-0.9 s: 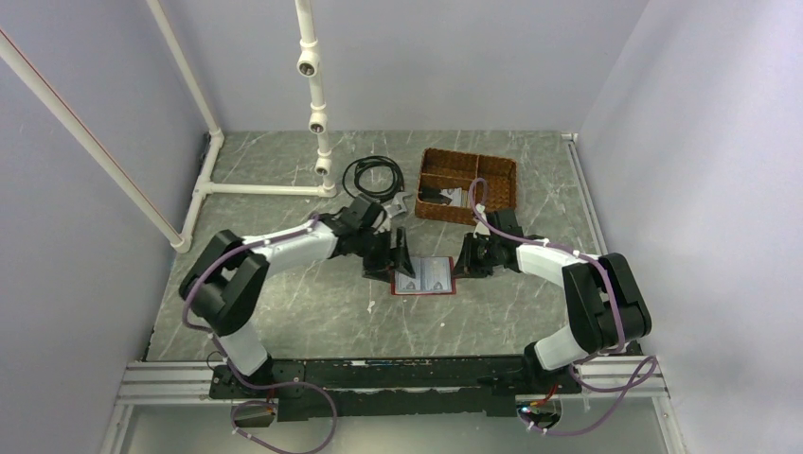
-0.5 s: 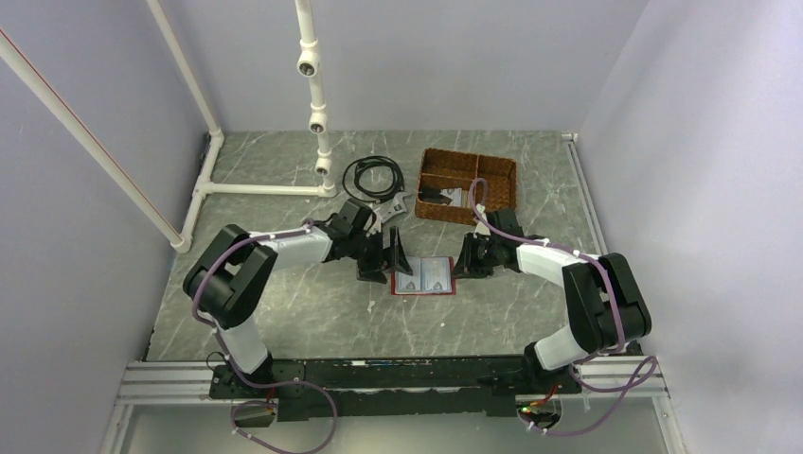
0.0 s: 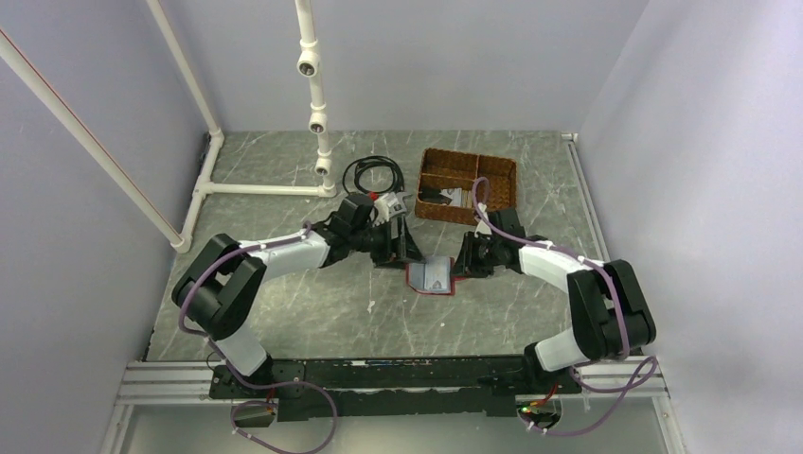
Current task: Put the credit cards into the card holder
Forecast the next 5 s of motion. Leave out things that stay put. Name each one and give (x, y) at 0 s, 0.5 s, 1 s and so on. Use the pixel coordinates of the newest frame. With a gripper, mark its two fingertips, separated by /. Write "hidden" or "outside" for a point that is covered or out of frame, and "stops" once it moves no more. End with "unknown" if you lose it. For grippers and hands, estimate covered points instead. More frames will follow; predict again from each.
robot's left gripper: (407, 265)/(425, 260) (435, 273)/(449, 268) (438, 275)/(438, 275) stops
robot's right gripper: (451, 273)/(455, 274) (471, 258)/(483, 262) (469, 266)/(473, 267) (470, 269)/(470, 269) (455, 268)/(455, 268) (449, 269)/(449, 269) (446, 267)/(446, 267) stops

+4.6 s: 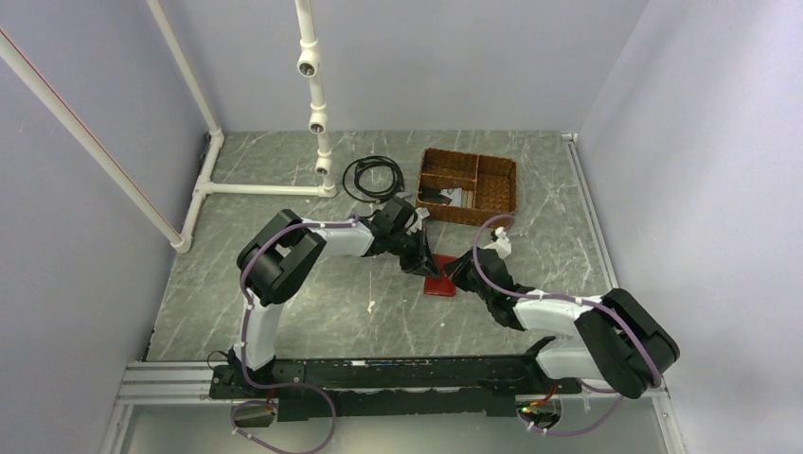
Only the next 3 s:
red card holder: (440, 276) (442, 279) (444, 282) (442, 284) (435, 287) (437, 292) (438, 295)
robot's left gripper: (440, 277)/(440, 277) (438, 276)/(438, 276) (409, 267)/(426, 265) (372, 264)/(399, 267) (364, 277)/(390, 280) (356, 276)/(383, 280) (327, 223)/(360, 231)
robot's right gripper: (446, 270)/(446, 270) (441, 267)/(441, 267) (444, 251)/(470, 257) (441, 287)/(477, 291) (424, 280)/(455, 285) (446, 306)/(466, 309) (471, 235)/(510, 234)

